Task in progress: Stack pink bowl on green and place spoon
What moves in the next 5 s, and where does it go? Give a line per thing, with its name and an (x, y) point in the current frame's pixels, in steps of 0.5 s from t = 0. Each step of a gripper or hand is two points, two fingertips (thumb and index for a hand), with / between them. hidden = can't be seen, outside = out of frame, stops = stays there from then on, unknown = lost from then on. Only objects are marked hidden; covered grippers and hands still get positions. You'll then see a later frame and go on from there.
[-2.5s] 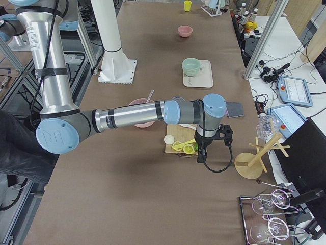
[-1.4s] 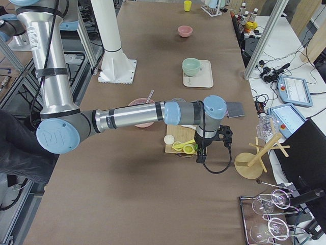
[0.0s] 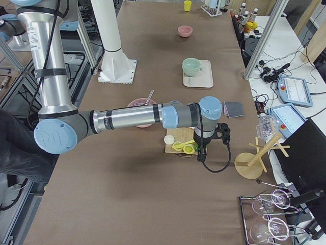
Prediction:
small pink bowl: (185, 31) (185, 31) (185, 31) (185, 31) (185, 31) (185, 31) (187, 32) (188, 33) (191, 36) (195, 42) (199, 47)
robot's left gripper: outside outside outside/(187, 2) (187, 9)/(186, 13) (186, 19)/(185, 23) (185, 23)/(185, 26) (184, 25)/(184, 26) (185, 27)/(185, 27) (193, 28)/(193, 28) (196, 37)/(196, 37) (196, 41)/(196, 41)
robot's right gripper: (198, 142)/(200, 159) (197, 139)/(199, 156) (196, 133)/(198, 148) (194, 128)/(196, 142) (193, 125)/(195, 139) (193, 126)/(195, 140) (193, 126)/(195, 140) (194, 124)/(196, 138) (193, 117)/(194, 130) (191, 119)/(191, 131) (192, 122)/(191, 132)

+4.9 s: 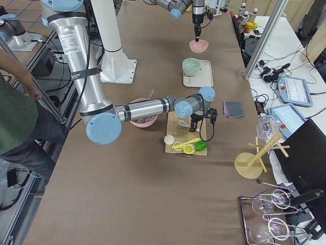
small pink bowl: (199, 46) (198, 48) (197, 50) (194, 55) (192, 62) stops
white spoon: (187, 125) (187, 125) (186, 126) (188, 121) (192, 113) (201, 89) (200, 79) (196, 72) (193, 66) stops
human hand on the left: outside (8, 130)/(5, 134) outside outside (30, 95)/(29, 100) (47, 74)/(47, 78) (42, 49)/(40, 53) (31, 24)/(28, 28) (21, 1)/(16, 4) outside outside
human hand on the right: (36, 100)/(41, 99) outside (51, 75)/(56, 73) outside outside outside outside outside outside outside outside
robot's left gripper: (196, 41)/(196, 41) (195, 42)/(196, 42) (194, 44)/(194, 44) (191, 50)/(191, 50) (190, 53)/(191, 54) (193, 37)/(193, 41) (192, 20)/(191, 23) (192, 14)/(192, 17) (193, 13)/(192, 16) (192, 9)/(192, 12) outside/(188, 0)
robot's right gripper: (192, 122)/(191, 132) (191, 124)/(189, 133) (190, 126)/(189, 131) (190, 124)/(189, 127) (195, 114)/(195, 116) (204, 90)/(203, 92) (201, 66)/(200, 68) (196, 59)/(195, 61) (198, 59)/(194, 64) (206, 75)/(200, 85) (208, 117)/(208, 131)

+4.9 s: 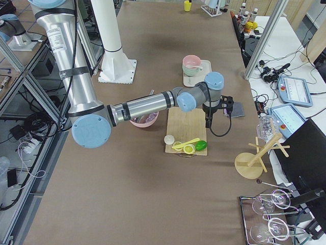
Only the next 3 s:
robot's left gripper: outside/(189, 2) outside outside stops
robot's right gripper: (208, 112)/(208, 125) (205, 135)/(207, 151) (202, 139)/(204, 155) stops

